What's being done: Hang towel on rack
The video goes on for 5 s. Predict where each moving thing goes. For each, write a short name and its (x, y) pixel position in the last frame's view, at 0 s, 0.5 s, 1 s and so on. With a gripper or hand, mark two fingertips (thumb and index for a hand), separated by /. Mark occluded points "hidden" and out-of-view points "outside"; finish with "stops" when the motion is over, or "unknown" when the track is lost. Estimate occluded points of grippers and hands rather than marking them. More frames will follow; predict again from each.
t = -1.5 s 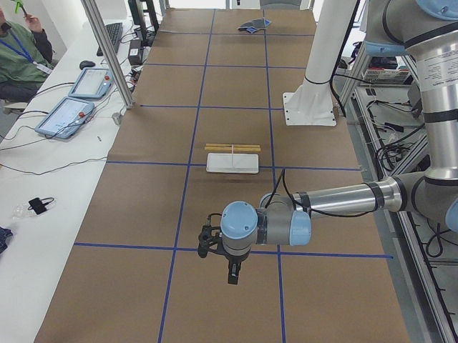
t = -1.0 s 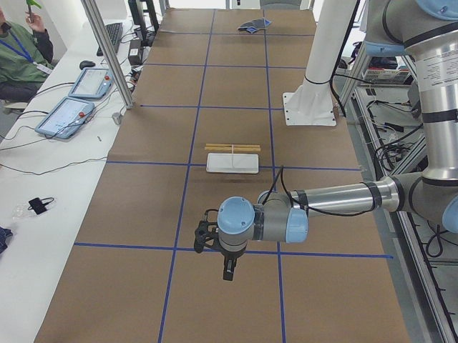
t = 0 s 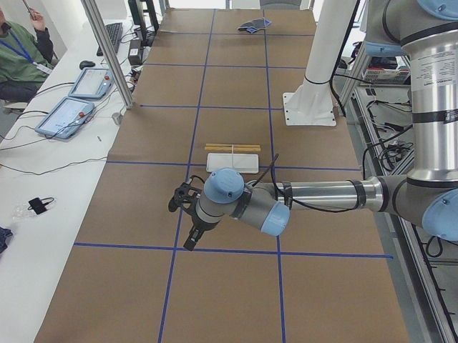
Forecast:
grey and blue towel: (254, 26) (254, 26) (254, 26) (254, 26) (254, 26) (254, 26) (254, 26) (254, 26) (254, 26) (251, 26) (237, 30)
robot's left gripper: (190, 243)/(203, 220) (183, 228)/(196, 205) (184, 225)/(197, 202) stops
robot's right gripper: (231, 1)/outside (234, 3)/outside (242, 11)/(240, 5) (251, 18)/(249, 13) (253, 20)/(251, 16) (255, 21)/(253, 17) (256, 22)/(255, 18) (258, 23)/(257, 19) (258, 23)/(257, 21) (254, 22)/(254, 22) (236, 17)/(236, 17)

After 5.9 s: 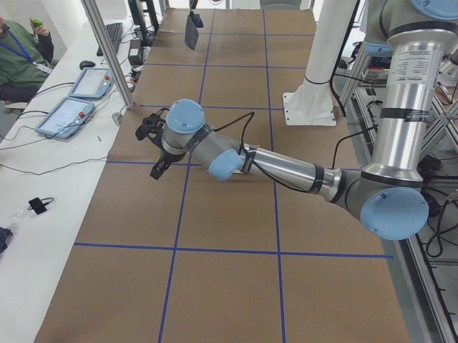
grey and blue towel: (192, 31) (190, 44) (188, 58) (192, 67) (195, 76) (196, 78) (195, 77) (194, 77) (195, 77) (200, 80) (208, 94)
human hand on the right: (34, 29)/(39, 26) (34, 31)/(39, 29) (34, 34)/(39, 33) (34, 52)/(39, 53) (34, 70)/(39, 73) (31, 79)/(35, 84) (30, 83)/(33, 88) (30, 85)/(33, 91) (29, 86)/(32, 92) stops
human hand on the left: outside outside outside outside (37, 89)/(40, 91) (33, 78)/(37, 81) (31, 68)/(36, 72) stops
robot's left gripper: (159, 176)/(175, 156) (162, 121)/(172, 104) (178, 98)/(178, 79) (189, 83)/(181, 66) (194, 78)/(184, 62) (194, 73)/(188, 64) (192, 70)/(192, 69) (192, 69)/(192, 69) (193, 67)/(192, 67) (200, 68)/(200, 67) (212, 81)/(212, 81)
robot's right gripper: (192, 16)/(192, 16) (184, 31)/(184, 31) (185, 48)/(185, 48) (192, 55)/(192, 55) (197, 59)/(197, 59) (200, 60)/(200, 60) (200, 59)/(200, 59) (202, 60)/(201, 59) (206, 58)/(204, 56) (201, 50)/(200, 44) (200, 40)/(197, 32)

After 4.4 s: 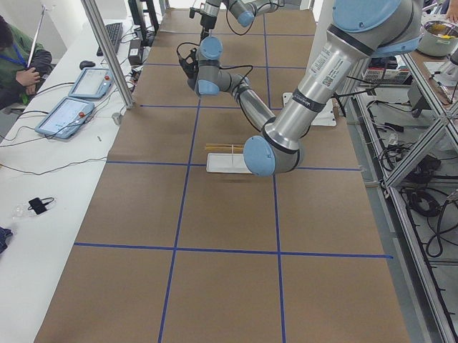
grey and blue towel: (198, 77) (207, 91) (208, 107) (208, 124) (213, 134) (219, 143) stops
robot's left gripper: (197, 67)/(197, 67) (210, 77)/(210, 77) (213, 95)/(213, 95) (211, 111)/(211, 111) (218, 131)/(218, 130) (222, 142)/(222, 141) (220, 156)/(219, 139) (209, 163)/(208, 142) (186, 192)/(191, 169) (181, 234)/(190, 210) (205, 257)/(210, 231)
robot's right gripper: (202, 53)/(201, 48) (201, 42)/(198, 34) (199, 33)/(194, 25) (200, 23)/(195, 16) (203, 18)/(199, 11) (208, 15)/(204, 8) (210, 14)/(207, 7) (212, 14)/(209, 7) (220, 11)/(218, 4) (228, 10)/(226, 3) (228, 9)/(227, 3)

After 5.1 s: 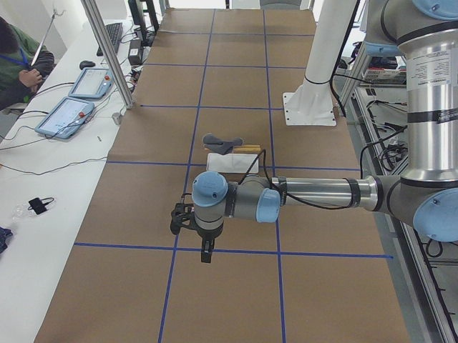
robot's left gripper: (207, 257)/(212, 231) (216, 262)/(218, 236) (215, 260)/(217, 234) (214, 259)/(216, 233) (214, 259)/(216, 233) (216, 261)/(218, 235) (219, 263)/(221, 237) (219, 263)/(221, 237) (218, 265)/(220, 239) stops

